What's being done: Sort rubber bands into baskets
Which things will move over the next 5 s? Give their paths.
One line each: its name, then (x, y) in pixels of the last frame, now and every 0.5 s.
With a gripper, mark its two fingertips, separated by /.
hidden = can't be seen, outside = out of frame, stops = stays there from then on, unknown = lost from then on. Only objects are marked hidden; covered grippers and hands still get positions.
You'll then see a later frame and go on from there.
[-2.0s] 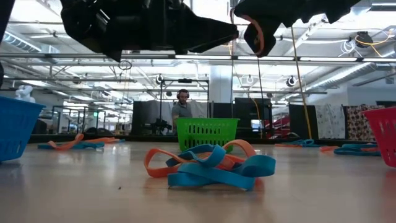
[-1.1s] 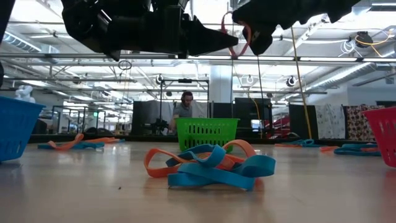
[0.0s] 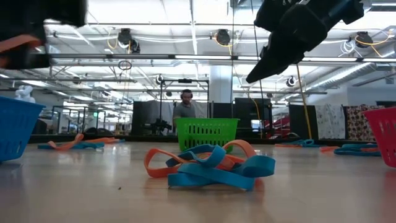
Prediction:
orange rubber band: (15, 50) (2, 73) hidden hidden hidden hidden hidden hidden hidden hidden hidden
orange rubber band: (99, 141) (99, 141) (99, 141) (99, 141) (99, 141) (99, 141) (100, 140) (100, 140) (101, 140) (105, 140) (108, 140)
robot's left gripper: (17, 67)/(17, 66) outside outside (13, 102)/(7, 93) (93, 118)/(91, 119) (96, 122)/(97, 123) (97, 139)/(100, 140) (100, 142)/(102, 144) (101, 135)/(103, 137) (102, 142)/(104, 143) (105, 142)/(105, 142)

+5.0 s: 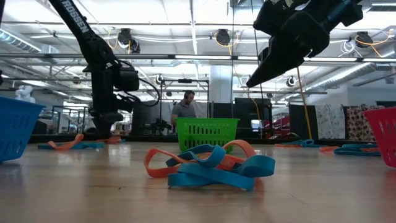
orange rubber band: (108, 140) (107, 140) (107, 140) (107, 140) (99, 133) (105, 85) (53, 56) (11, 65) (1, 74) hidden hidden
robot's left gripper: (105, 142)/(105, 142) (107, 128)/(107, 128) (106, 138)/(108, 142) (105, 145)/(106, 146) (108, 127)/(108, 127) (145, 90)/(145, 90) (24, 55)/(24, 55) outside outside outside (90, 63)/(80, 57)
robot's right gripper: (251, 84)/(248, 86) (251, 84)/(248, 86) (251, 90)/(249, 91) (252, 103)/(248, 103) (250, 96)/(247, 96) (250, 94)/(248, 96) (248, 83)/(246, 88) (260, 91)/(257, 95) (304, 100)/(301, 102) (322, 102)/(320, 104) (329, 114)/(331, 113)

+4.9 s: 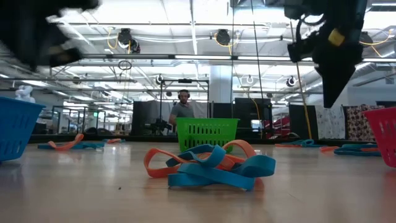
orange rubber band: (331, 149) (331, 149) (331, 149) (331, 149) (318, 141) (259, 92) (265, 69) (270, 72) (268, 76) (206, 66) (9, 48)
robot's left gripper: (42, 71)/(30, 62) (151, 56)/(145, 53) (167, 31)/(161, 28) (164, 34)/(158, 31) (167, 31)/(161, 28) (202, 39)/(200, 35) (246, 57)/(247, 50) (261, 57)/(263, 50) (259, 63)/(260, 63) (203, 50)/(203, 50) outside
robot's right gripper: (329, 109)/(330, 108) (348, 131)/(351, 129) (338, 145)/(343, 142) (345, 156)/(351, 154) (321, 140)/(321, 140) (259, 88)/(259, 88) (259, 61)/(259, 61) (261, 60)/(261, 61) (261, 60)/(261, 60) (254, 61)/(252, 68) (232, 30)/(230, 37)

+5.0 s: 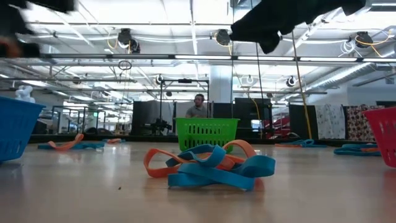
orange rubber band: (231, 154) (231, 154) (231, 154) (231, 154) (231, 154) (231, 154) (233, 154) (237, 152) (237, 152) (238, 141) (154, 47)
robot's left gripper: outside outside outside outside (216, 32)/(211, 17) (266, 130)/(273, 128) (251, 157)/(253, 158) (247, 160)/(249, 162) (238, 168)/(237, 169) (258, 133)/(258, 133) (182, 51)/(182, 51)
robot's right gripper: (232, 30)/(230, 37) (229, 38)/(227, 44) (230, 42)/(228, 48) (230, 55)/(228, 61) (232, 55)/(230, 62) (233, 57)/(231, 64) (234, 60)/(232, 66) (234, 60)/(232, 66) (235, 60)/(232, 67) (237, 64)/(235, 70) (237, 64)/(234, 70)

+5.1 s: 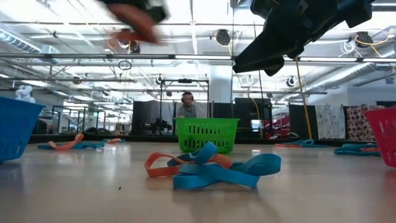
orange rubber band: (113, 141) (113, 141) (113, 141) (113, 141) (113, 141) (113, 141) (113, 141) (113, 141) (113, 141) (113, 141) (107, 125)
robot's left gripper: (147, 40)/(147, 40) outside outside outside (4, 86)/outside (113, 96)/(110, 99) (114, 124)/(116, 126) (117, 129)/(121, 129) (104, 145)/(107, 146) (104, 146)/(106, 147) (108, 131)/(108, 131)
robot's right gripper: (237, 64)/(235, 70) (228, 47)/(225, 53) (226, 43)/(223, 49) (226, 43)/(223, 49) (226, 43)/(223, 49) (230, 52)/(227, 57) (239, 67)/(235, 71) (239, 68)/(235, 72) (242, 74)/(238, 77) stops

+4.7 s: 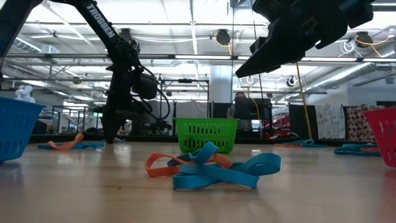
orange rubber band: (113, 141) (103, 115) (61, 90) (9, 77) hidden hidden hidden hidden hidden hidden hidden
robot's left gripper: (106, 145)/(106, 146) (106, 118)/(106, 118) (62, 87)/(62, 87) outside outside outside (87, 110)/(90, 110) (78, 121)/(81, 122) (89, 122)/(93, 122) (89, 122)/(93, 122) (81, 136)/(82, 138)

